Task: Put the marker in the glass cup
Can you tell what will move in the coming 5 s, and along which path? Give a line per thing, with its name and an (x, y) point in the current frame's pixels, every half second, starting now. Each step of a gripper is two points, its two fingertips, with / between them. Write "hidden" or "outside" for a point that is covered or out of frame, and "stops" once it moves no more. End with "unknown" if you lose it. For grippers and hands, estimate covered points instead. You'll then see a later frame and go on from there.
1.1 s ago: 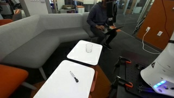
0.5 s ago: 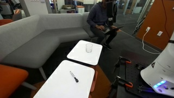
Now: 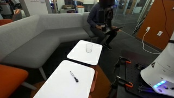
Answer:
black and white marker: (74, 77) (74, 77) (74, 77) (74, 77) (74, 77) (74, 77) (72, 76) (73, 64) (79, 50) (81, 44) (83, 38)
gripper: (108, 27)/(104, 31) (90, 48)/(81, 54) (82, 63)/(73, 69) (74, 67)/(65, 72) (73, 70)/(64, 75) (71, 72)/(67, 74) (69, 72)/(68, 73) (72, 59)/(70, 59) (80, 45)/(79, 45) (83, 36)/(82, 36) (85, 33)/(84, 33)

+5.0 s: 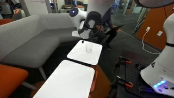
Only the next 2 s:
black and white marker: (83, 38) (87, 39) (90, 40) (91, 44) (90, 47)
gripper: (85, 33)/(84, 33) (88, 35)/(87, 35) (91, 35)/(90, 35) (92, 39)/(91, 39) (91, 40)/(90, 40)

